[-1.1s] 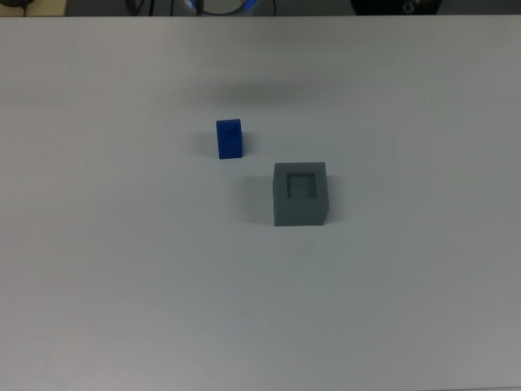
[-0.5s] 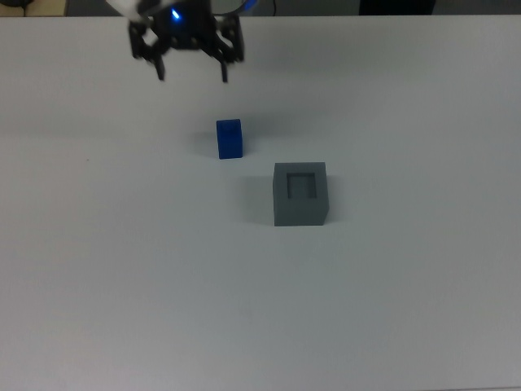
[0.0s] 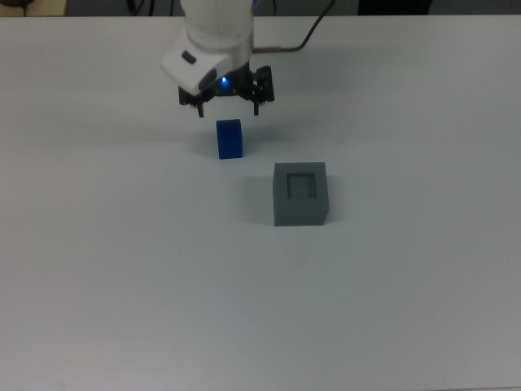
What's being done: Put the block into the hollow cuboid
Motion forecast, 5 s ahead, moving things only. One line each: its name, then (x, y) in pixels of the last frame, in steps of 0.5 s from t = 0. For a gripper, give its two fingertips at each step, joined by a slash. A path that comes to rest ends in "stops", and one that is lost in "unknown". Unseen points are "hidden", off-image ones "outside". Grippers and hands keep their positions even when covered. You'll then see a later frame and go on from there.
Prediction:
blue block: (230, 138) (230, 138) (226, 140) (225, 120) (257, 129) (295, 168) (303, 179) (307, 178) (305, 175) (301, 171) (301, 171)
gripper: (205, 115)/(255, 113) (199, 132)/(245, 130) (212, 135)/(240, 133) (212, 111)/(239, 109) (244, 117)/(273, 119) (282, 159)/(311, 161) (289, 166)/(317, 167) (294, 166)/(322, 166) (289, 161)/(316, 161) (285, 159)/(319, 159) (270, 126)/(326, 128)

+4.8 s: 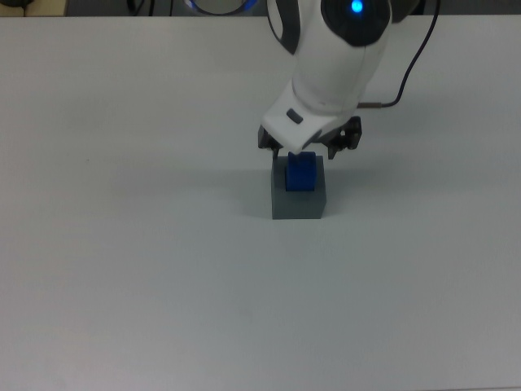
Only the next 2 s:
gripper: (278, 153)/(329, 154) (214, 53)/(275, 56) (153, 6)/(217, 8) (159, 11)/(222, 12) (139, 10)/(203, 13)

